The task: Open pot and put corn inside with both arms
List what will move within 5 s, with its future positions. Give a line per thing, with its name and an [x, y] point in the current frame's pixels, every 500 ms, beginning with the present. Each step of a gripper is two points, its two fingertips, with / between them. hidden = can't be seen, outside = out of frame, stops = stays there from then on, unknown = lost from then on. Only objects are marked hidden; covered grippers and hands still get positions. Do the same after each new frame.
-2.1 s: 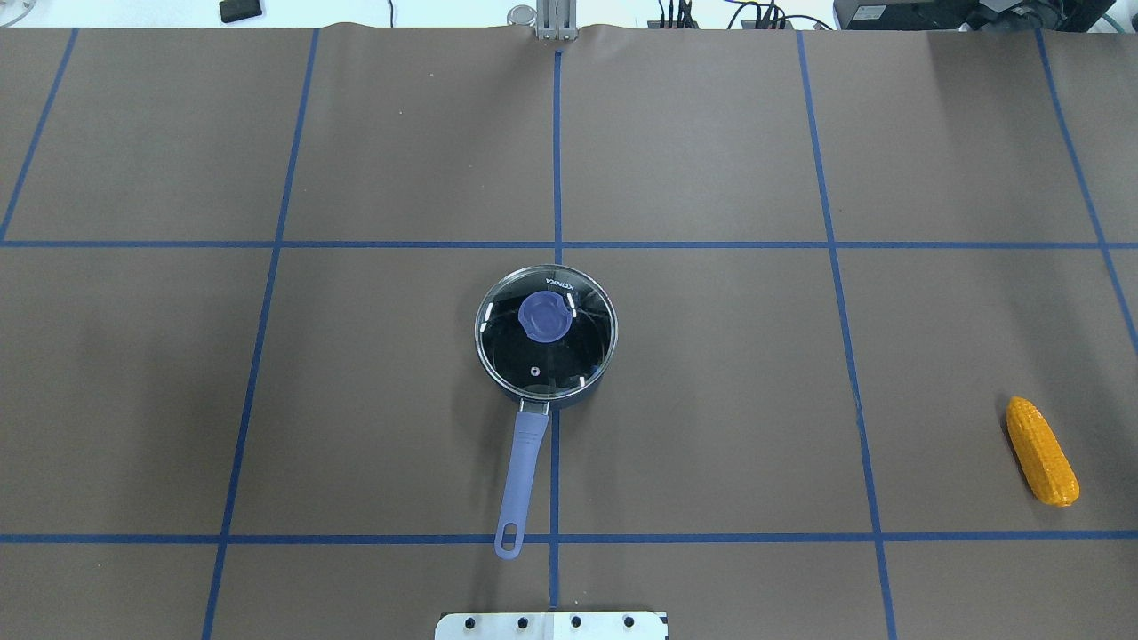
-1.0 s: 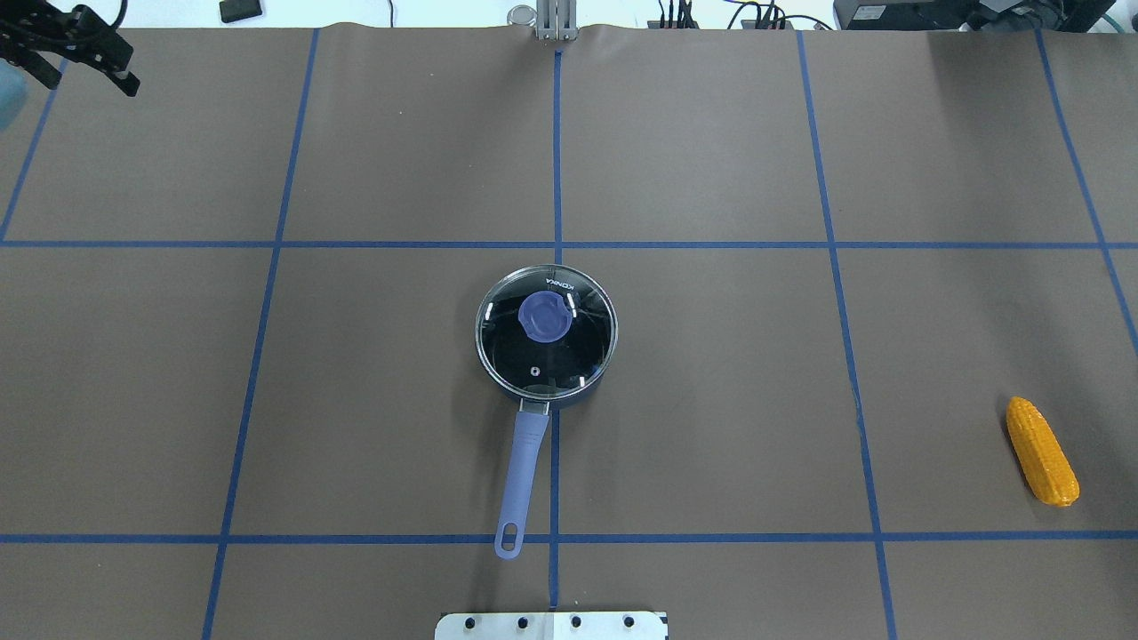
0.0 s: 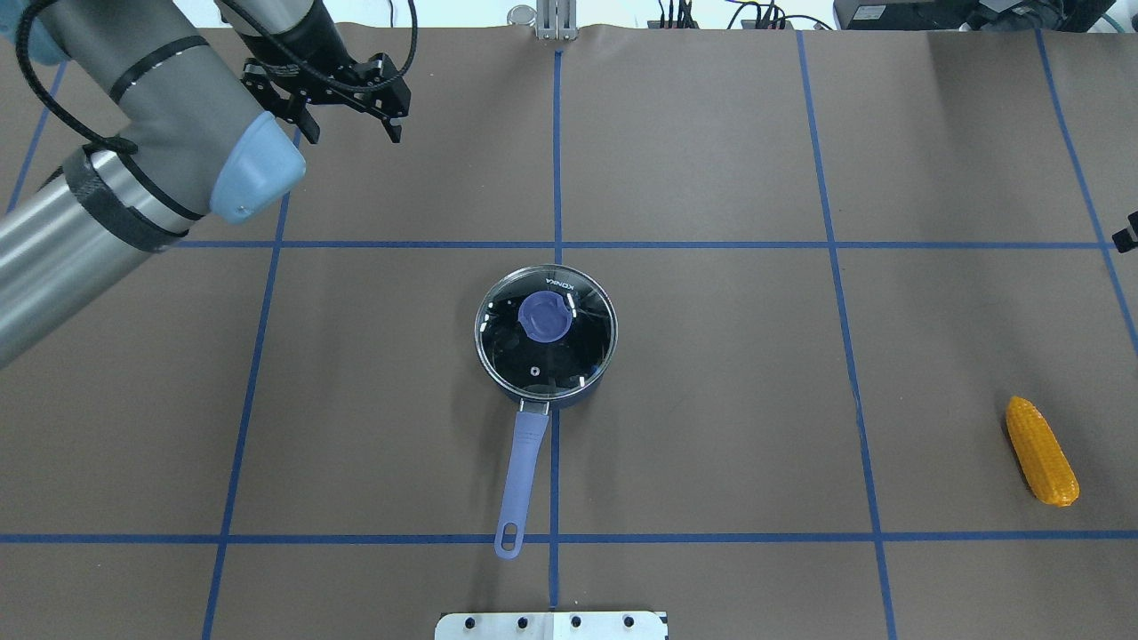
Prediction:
robot's left gripper: [320, 137]/[394, 137] [399, 179]/[474, 181] [453, 213]/[529, 222] [471, 230]/[546, 243] [480, 247]/[555, 262] [479, 249]/[554, 264] [478, 250]/[553, 265] [477, 251]/[551, 266] [473, 252]/[548, 268] stops
robot's right gripper: [1122, 243]/outside [1086, 281]/outside [1053, 327]/[1118, 311] [1037, 394]/[1099, 369] [1036, 432]/[1096, 401] [1029, 452]/[1085, 421] [1015, 456]/[1065, 428] [1010, 465]/[1054, 439] [1007, 482]/[1043, 456] [1013, 483]/[1031, 469] [1010, 473]/[1029, 460]

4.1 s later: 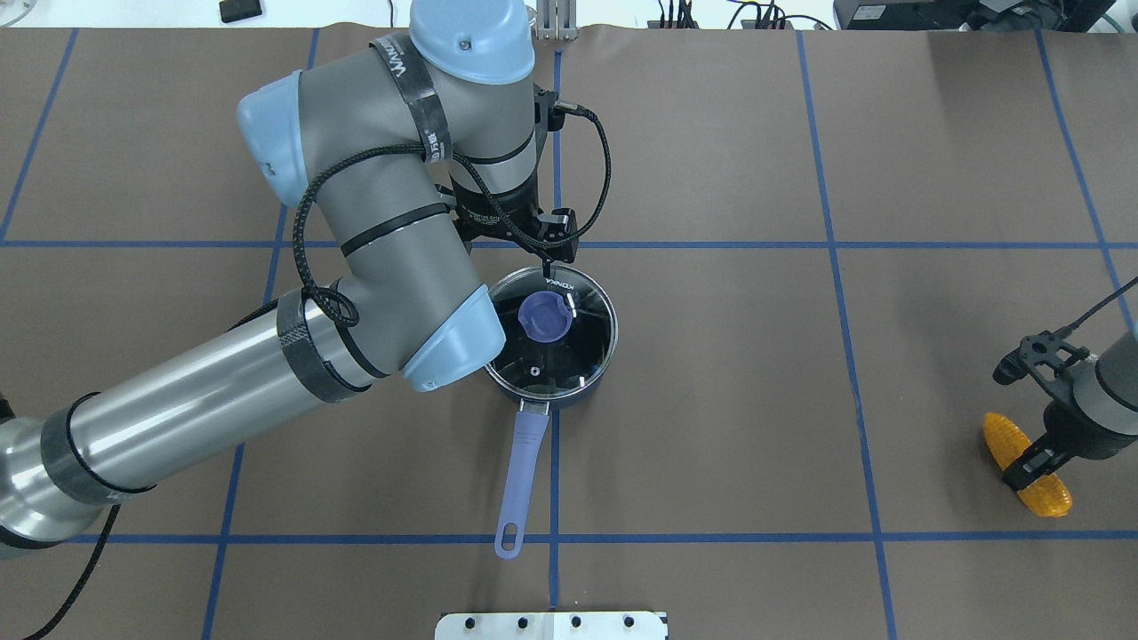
glass lid with blue knob: [546, 331] [546, 331] [546, 331] [546, 331] [546, 331] [546, 331] [546, 331] [543, 321] [491, 285] [431, 243] [365, 209]
yellow corn cob: [1026, 466] [1024, 460] [1019, 451] [972, 396] [933, 359] [926, 352] [923, 350] [911, 344] [831, 337] [739, 330] [654, 328]
robot's left gripper: [471, 254]/[545, 269] [469, 255]/[543, 270] [467, 260]/[541, 275] [488, 295]/[562, 310] [505, 314]/[577, 331] [512, 312]/[581, 329] [519, 314]/[574, 327] [519, 298]/[568, 310] [502, 269]/[553, 281] [427, 224]/[476, 238] [334, 184]/[379, 201]
robot's right gripper: [1008, 484]/[1039, 462] [1012, 482]/[1031, 468] [1007, 468]/[1026, 455] [958, 414]/[977, 403] [912, 372]/[934, 361] [906, 367]/[928, 357] [904, 366]/[926, 356] [887, 357]/[909, 346] [817, 339]/[840, 329] [721, 345]/[745, 335] [639, 346]/[663, 337]

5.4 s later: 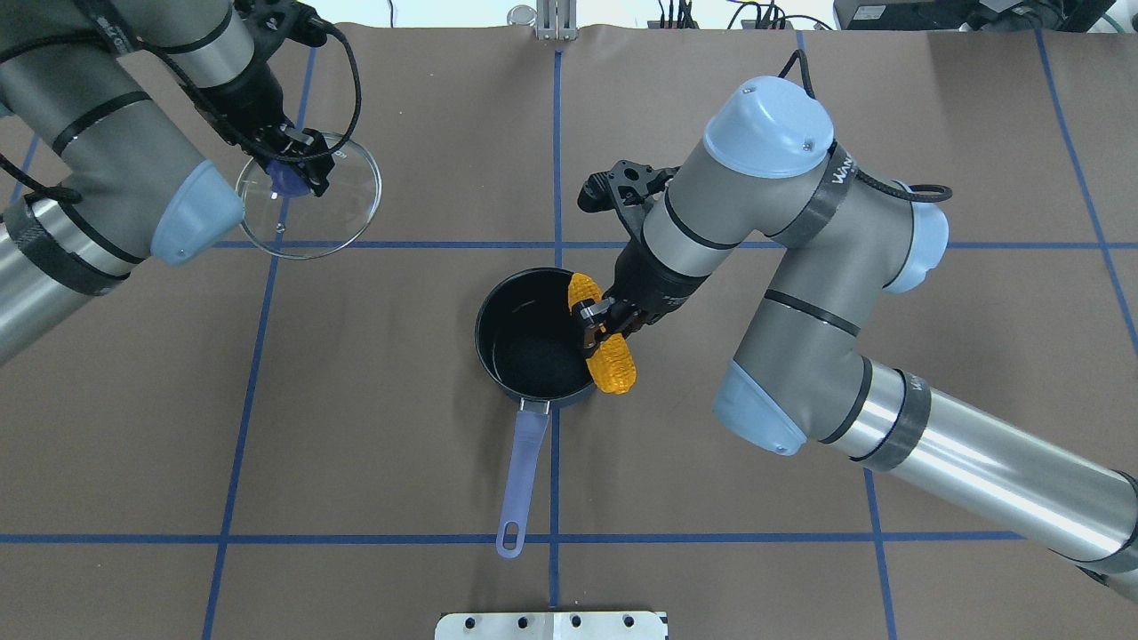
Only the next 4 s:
glass lid with blue knob: [309, 194] [248, 204] [185, 231] [165, 257] [167, 281] [181, 290] stops
yellow corn cob: [601, 332] [557, 328] [558, 341] stops
robot's left gripper: [281, 171]/[323, 190] [217, 178]/[257, 199] [156, 209]/[194, 230] [129, 241]/[165, 261] [122, 255]/[160, 275] [126, 260]/[165, 281] [79, 227]/[132, 248] outside outside
robot's right gripper: [589, 350]/[613, 341] [533, 339]/[561, 330] [507, 332]/[571, 313] [541, 280]/[607, 265] [599, 238]/[663, 228] [633, 227]/[696, 217] [717, 187]/[781, 182] [928, 183]/[987, 165] [1111, 205]/outside

